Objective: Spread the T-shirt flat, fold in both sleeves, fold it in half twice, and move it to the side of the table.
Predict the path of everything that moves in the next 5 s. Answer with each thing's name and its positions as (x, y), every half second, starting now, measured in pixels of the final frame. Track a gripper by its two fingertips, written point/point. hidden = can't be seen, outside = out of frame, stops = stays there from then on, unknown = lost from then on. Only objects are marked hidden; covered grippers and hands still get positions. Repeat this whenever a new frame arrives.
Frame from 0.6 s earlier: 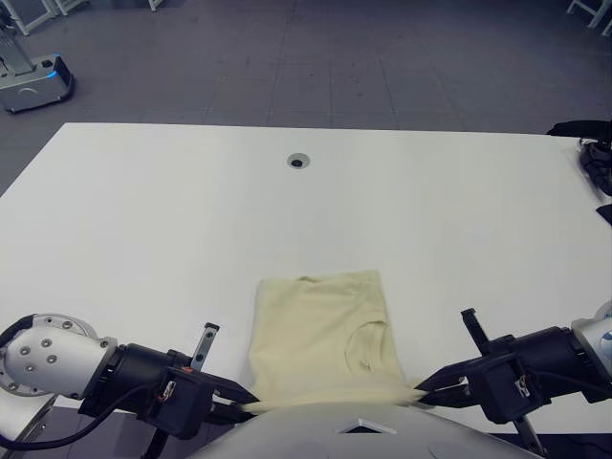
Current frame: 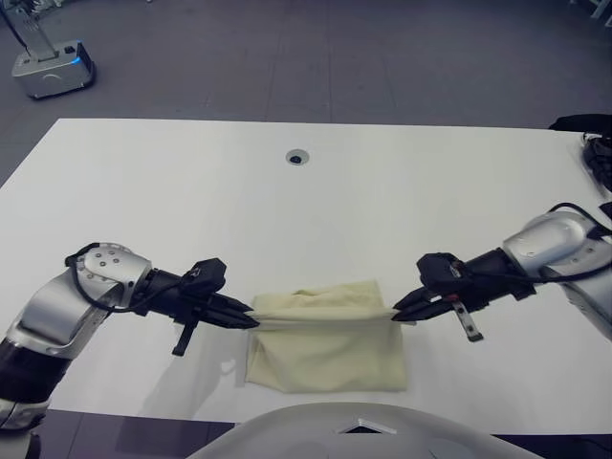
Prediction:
pale yellow T-shirt: (326, 338) (323, 330) (319, 324) (315, 321) (316, 310) (316, 306) (316, 301) (315, 302) (314, 303) (317, 302) (321, 303)
left gripper: (254, 310)/(260, 324) (255, 292)/(263, 306) (253, 279)/(262, 293) (247, 280)/(254, 293) (253, 261)/(260, 277) (236, 257)/(250, 283) (219, 252)/(240, 289) (217, 248)/(240, 283) (229, 249)/(251, 285) (236, 256)/(256, 296) (241, 260)/(259, 302)
right gripper: (392, 308)/(391, 319) (379, 290)/(377, 301) (367, 276)/(365, 286) (362, 273)/(360, 282) (355, 267)/(354, 283) (353, 256)/(346, 283) (352, 246)/(338, 282) (347, 261)/(340, 284) (348, 273)/(342, 283) (358, 268)/(352, 277) (369, 273)/(363, 281)

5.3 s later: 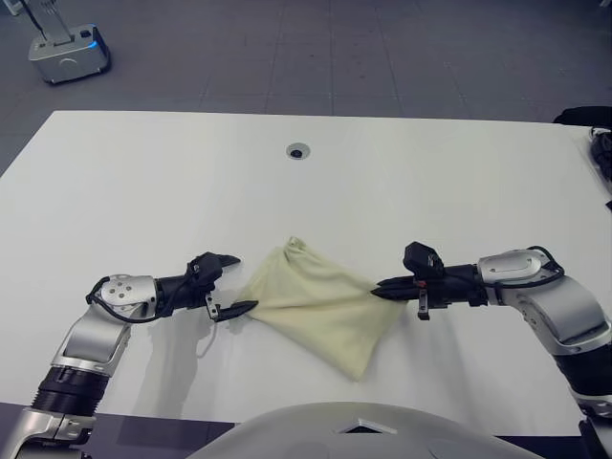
pale yellow T-shirt: (323, 305) (318, 299) (323, 299) (324, 295) (323, 291) (323, 289) (322, 287) (321, 286) (321, 286) (315, 270) (474, 232)
left gripper: (241, 260)/(259, 302) (240, 260)/(259, 302) (241, 256)/(263, 295) (242, 256)/(265, 293) (244, 254)/(266, 293) (248, 249)/(267, 291) (246, 248)/(267, 289) (239, 239)/(265, 275) (195, 155)/(236, 177) (181, 139)/(229, 153) (177, 134)/(227, 145)
right gripper: (377, 283)/(370, 292) (368, 272)/(361, 284) (342, 233)/(328, 258) (324, 213)/(301, 244) (324, 207)/(296, 238) (332, 201)/(303, 231) (336, 193)/(306, 223) (340, 176)/(309, 204) (306, 229)/(280, 268) (299, 230)/(279, 268) (489, 203)/(447, 206)

